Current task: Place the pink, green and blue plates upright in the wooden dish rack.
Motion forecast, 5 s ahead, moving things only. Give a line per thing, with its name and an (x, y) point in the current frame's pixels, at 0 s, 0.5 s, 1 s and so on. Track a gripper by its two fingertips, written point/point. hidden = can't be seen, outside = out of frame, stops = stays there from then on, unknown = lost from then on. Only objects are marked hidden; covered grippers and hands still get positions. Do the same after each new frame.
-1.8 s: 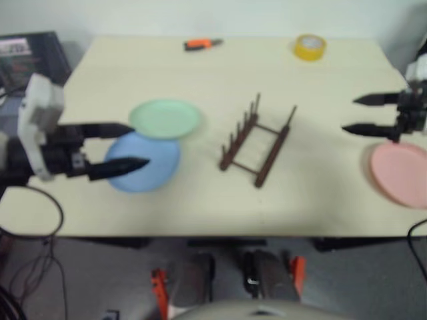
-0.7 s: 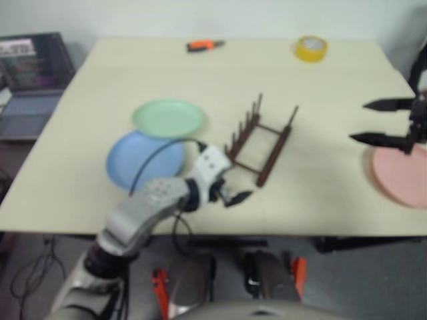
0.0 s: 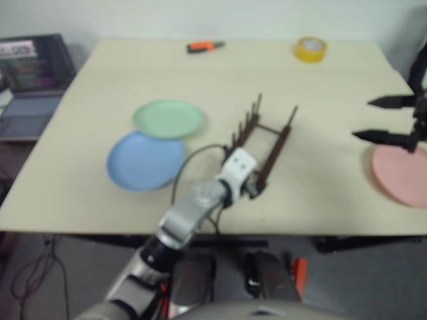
dark wooden dish rack: (258, 145) (258, 145) (273, 146) (293, 149) (309, 152) (310, 153) (310, 152) (308, 152) (308, 152) (303, 145) (298, 137)
left gripper: (241, 157)/(267, 184) (246, 149)/(274, 178) (253, 165)/(261, 175) (269, 169)/(273, 176) (283, 166)/(286, 179) (268, 154)/(273, 187) (262, 173)/(265, 194) (278, 192)/(279, 196) (280, 184)/(282, 188) (277, 171)/(280, 174) (276, 161)/(279, 164)
right gripper: (367, 103)/(352, 133) (368, 105)/(352, 135) (370, 102)/(352, 133) (374, 105)/(355, 136) (377, 108)/(357, 139) (389, 117)/(368, 147) (386, 150)/(371, 168) (346, 181)/(344, 184) (327, 183)/(326, 185) (322, 169)/(320, 172) (315, 156)/(313, 160)

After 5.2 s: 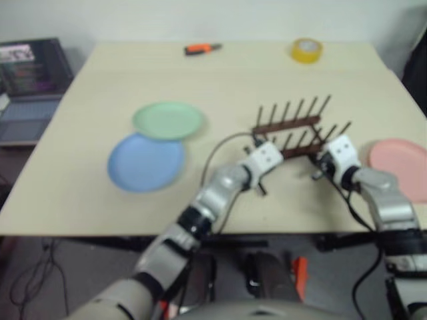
dark wooden dish rack: (296, 133) (294, 123) (293, 121) (290, 120) (298, 121) (292, 120) (290, 119) (290, 119) (286, 119) (294, 119) (288, 118)
pink plate: (404, 171) (404, 171) (402, 170) (398, 167) (408, 173) (400, 167) (398, 166) (399, 166) hidden (366, 15) (352, 37)
green plate: (169, 121) (169, 121) (166, 121) (165, 121) (169, 119) (166, 120) (165, 120) (164, 120) (159, 121) (165, 117) (159, 119)
blue plate: (146, 161) (146, 161) (143, 163) (143, 162) (146, 161) (143, 161) (142, 161) (141, 161) (137, 162) (143, 159) (137, 161)
left gripper: (277, 159)/(280, 162) (260, 142)/(264, 145) (257, 146)/(260, 149) (185, 92)/(211, 118) (173, 96)/(197, 122) (201, 113)/(218, 143) (234, 133)/(249, 165) (230, 131)/(245, 161) (227, 127)/(242, 157) (228, 119)/(246, 147) (226, 117)/(245, 145)
right gripper: (311, 152)/(308, 155) (304, 145)/(302, 149) (296, 152)/(294, 155) (280, 127)/(269, 150) (335, 116)/(318, 141) (376, 137)/(354, 159) (384, 158)/(361, 175) (378, 161)/(370, 178) outside (371, 0)/(374, 2) (368, 23)/(364, 25)

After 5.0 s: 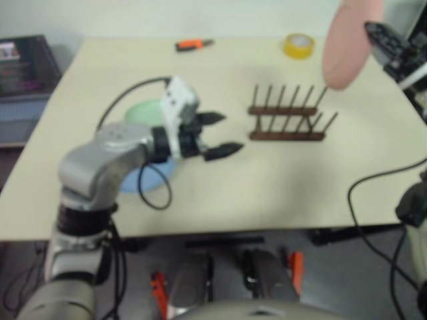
pink plate: (352, 37) (341, 56) (346, 56) (345, 72) (339, 83) (334, 95) (338, 95) (338, 93) (336, 93) stops
green plate: (159, 119) (159, 119) (159, 119) (160, 119) (160, 119) (161, 119) (163, 118) (161, 115) (161, 117) (165, 121) (163, 105)
blue plate: (137, 161) (137, 161) (137, 161) (138, 161) (138, 161) (138, 161) (140, 160) (139, 159) (137, 157) (135, 153) (133, 157)
left gripper: (226, 117)/(245, 145) (224, 119)/(244, 147) (223, 119)/(243, 147) (221, 117)/(240, 145) (206, 108)/(226, 135) (191, 100)/(212, 125) (108, 71)/(95, 77) (137, 103)/(125, 109) (149, 121)/(137, 125) (139, 111)/(137, 114) (136, 86)/(133, 89)
right gripper: (368, 23)/(364, 25) (354, 45)/(350, 47) (361, 44)/(358, 46) (364, 57)/(359, 59) (380, 43)/(369, 46) (396, 28)/(379, 33) (324, 23)/(307, 44) (310, 44)/(294, 66) (310, 45)/(294, 67) (307, 46)/(291, 68) (276, 62)/(263, 87)

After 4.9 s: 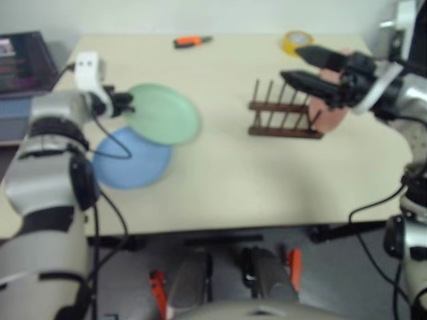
dark wooden dish rack: (286, 115) (286, 115) (282, 114) (279, 114) (279, 114) (278, 114) (281, 114) (276, 113) stops
pink plate: (332, 91) (335, 91) (328, 90) (324, 89) (324, 89) (322, 88) (325, 90) (319, 89) stops
green plate: (161, 115) (171, 68) (194, 81) (193, 83) (191, 78) (169, 65) (241, 17) (291, 33) (290, 56) (290, 68) (289, 79)
blue plate: (132, 157) (135, 156) (131, 157) (127, 157) (127, 157) (125, 158) (129, 157) (124, 160) stops
left gripper: (133, 97)/(131, 101) (145, 40)/(141, 44) (172, 51)/(168, 54) (170, 55)/(166, 59) (173, 55)/(160, 65) (151, 9)/(133, 19) (163, 90)/(179, 117) (200, 128)/(212, 154) (203, 127)/(216, 152) (201, 126)/(215, 151) (199, 125)/(213, 150)
right gripper: (295, 50)/(280, 73) (201, 109)/(197, 141) (192, 110)/(188, 139) (189, 115)/(187, 121) (189, 107)/(186, 112) (177, 91)/(171, 98) (240, 13)/(234, 17) (296, 10)/(292, 13) (293, 39)/(289, 41) (291, 43)/(288, 45) (290, 46)/(286, 48)

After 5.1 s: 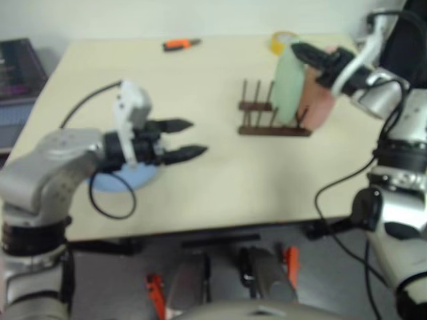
green plate: (289, 81) (285, 87) (294, 89) (294, 89) (292, 88) (291, 87) (287, 87) (287, 87) (288, 88) (286, 88) (284, 87)
blue plate: (123, 160) (120, 161) (127, 158) (133, 156) (132, 97) (170, 97) (167, 91) (164, 89) (179, 25) (223, 13) (252, 41)
left gripper: (194, 124)/(208, 148) (51, 107)/(81, 116) (105, 153)/(91, 159) (109, 159)/(105, 163) (97, 83)/(95, 87) (136, 80)/(133, 85) (133, 76)/(129, 81) (139, 69)/(129, 79) (72, 41)/(85, 58) (113, 96)/(133, 116) (164, 127)/(179, 148)
right gripper: (298, 43)/(290, 45) (330, 0)/(320, 0) (250, 33)/(232, 56) (242, 53)/(228, 77) (189, 103)/(186, 132) (169, 122)/(169, 146) (175, 128)/(175, 134) (177, 122)/(176, 127) (182, 48)/(176, 53) (215, 13)/(210, 15) (248, 41)/(244, 43)

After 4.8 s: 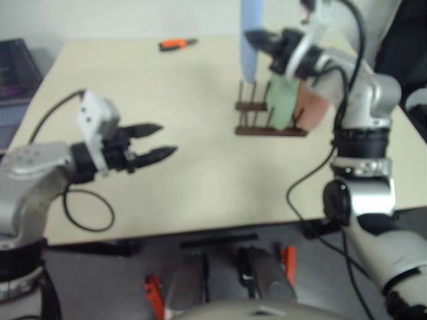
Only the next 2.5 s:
blue plate: (252, 32) (252, 54) (252, 65) (252, 81) (256, 87) (255, 87)
left gripper: (164, 127)/(178, 148) (165, 127)/(180, 149) (163, 127)/(179, 148) (162, 126)/(177, 147) (141, 112)/(157, 135) (115, 102)/(132, 125)
right gripper: (248, 31)/(244, 33) (249, 55)/(246, 57) (250, 65)/(246, 67) (270, 44)/(251, 47) outside (407, 71)/(388, 89)

